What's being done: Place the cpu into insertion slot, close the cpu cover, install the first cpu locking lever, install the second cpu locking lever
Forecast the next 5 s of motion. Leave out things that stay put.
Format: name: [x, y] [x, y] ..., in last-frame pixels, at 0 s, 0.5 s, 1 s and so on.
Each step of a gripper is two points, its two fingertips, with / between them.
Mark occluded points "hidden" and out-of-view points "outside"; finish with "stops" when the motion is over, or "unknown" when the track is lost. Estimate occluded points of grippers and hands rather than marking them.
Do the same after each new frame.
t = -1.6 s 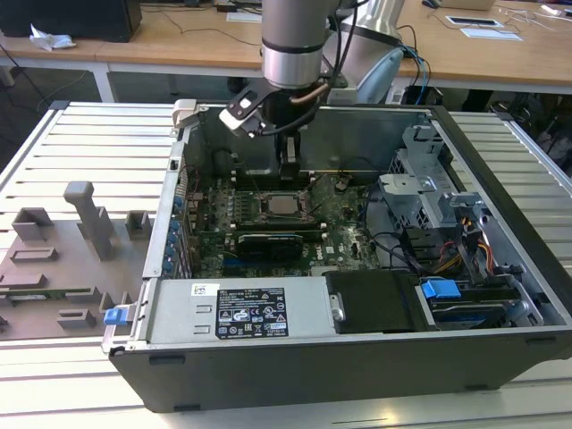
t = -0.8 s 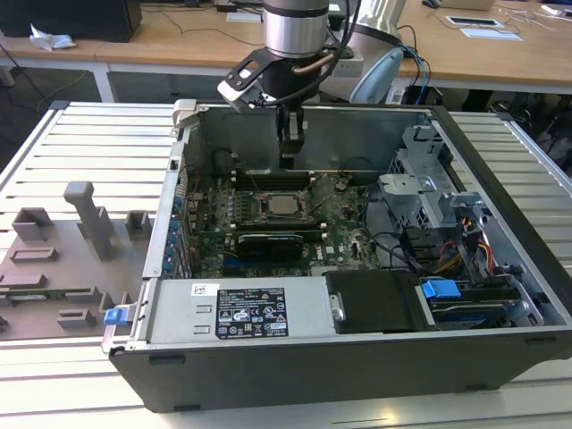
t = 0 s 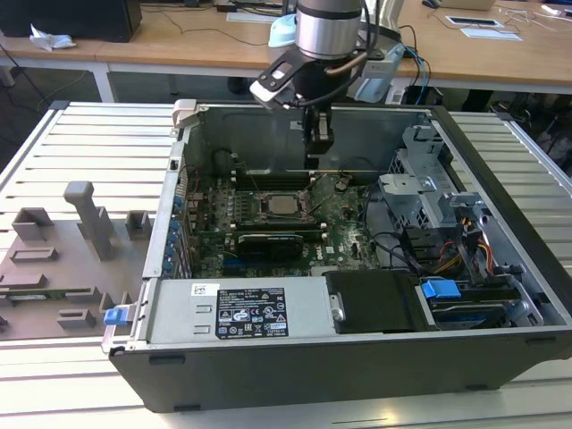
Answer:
metal CPU socket cover: [317, 193] [317, 193] [317, 193] [317, 193] [317, 193] [317, 193] [317, 193] [316, 192] [316, 191] [307, 188] [303, 188]
gripper: [310, 168]/[310, 168] [325, 168]/[325, 168] [338, 168]/[338, 168] [340, 173]/[340, 172] [346, 173]/[346, 173] [346, 179]/[345, 178] [342, 182]/[342, 182] [340, 185]/[340, 184] [336, 186]/[336, 186] [325, 186]/[325, 186] [318, 186]/[318, 186]

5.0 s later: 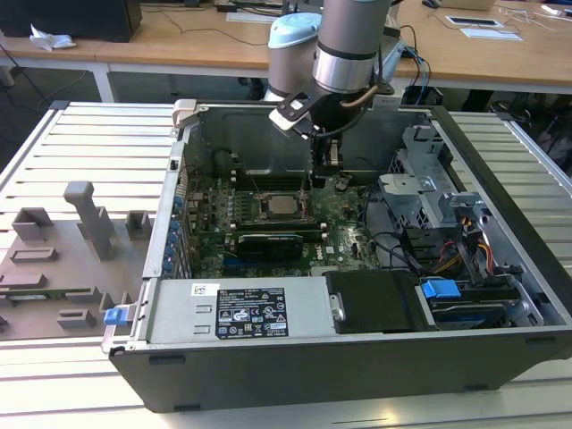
metal CPU socket cover: [303, 188] [291, 198] [283, 205] stops
gripper: [318, 186]/[318, 186] [312, 186]/[312, 186] [306, 188]/[306, 188] [294, 192]/[294, 192] [274, 198]/[274, 198] [265, 202]/[265, 202] [265, 204]/[265, 204] [266, 205]/[266, 205] [269, 205]/[269, 205] [275, 204]/[275, 204] [283, 204]/[283, 204]

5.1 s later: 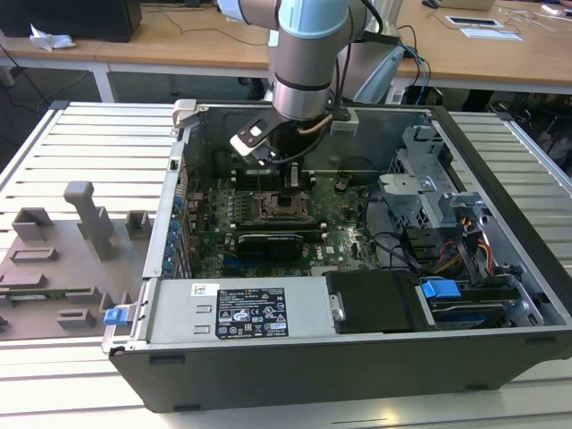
gripper: [284, 203]/[284, 203] [286, 193]/[286, 193] [287, 181]/[287, 181] [287, 175]/[287, 175] stops

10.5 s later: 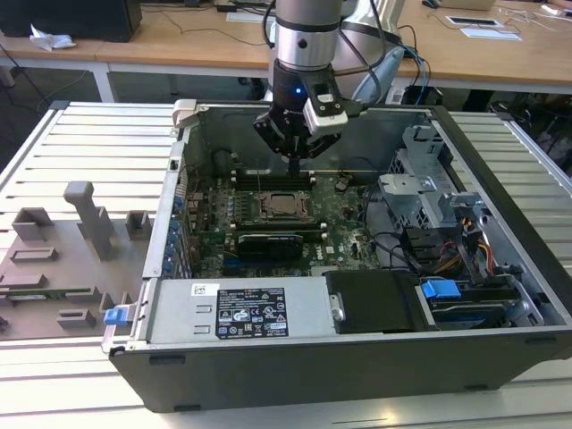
gripper: [294, 176]/[294, 176] [294, 176]/[294, 176] [295, 175]/[294, 175] [293, 173]/[293, 173] [292, 172]/[292, 172] [291, 172]/[291, 172] [274, 172]/[273, 172] [255, 173]/[254, 173] [248, 167]/[247, 167] stops

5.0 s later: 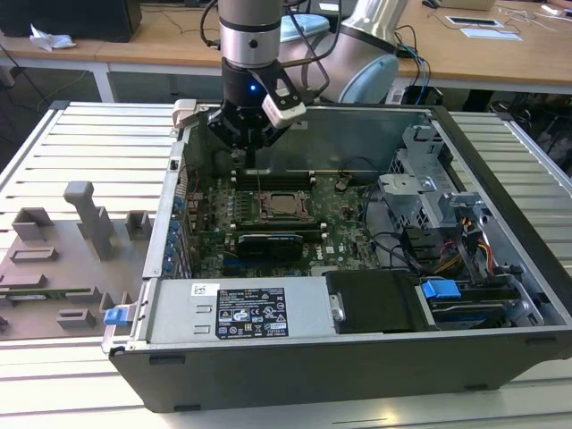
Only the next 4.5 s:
thin metal CPU locking lever: [258, 176] [266, 179] [275, 183] stops
gripper: [251, 167]/[251, 167] [257, 167]/[257, 167] [263, 167]/[262, 167] [265, 168]/[265, 168] [268, 168]/[268, 168] [271, 169]/[270, 169] [270, 169]/[270, 169] [270, 171]/[270, 171] [270, 175]/[270, 175] [270, 178]/[269, 178]

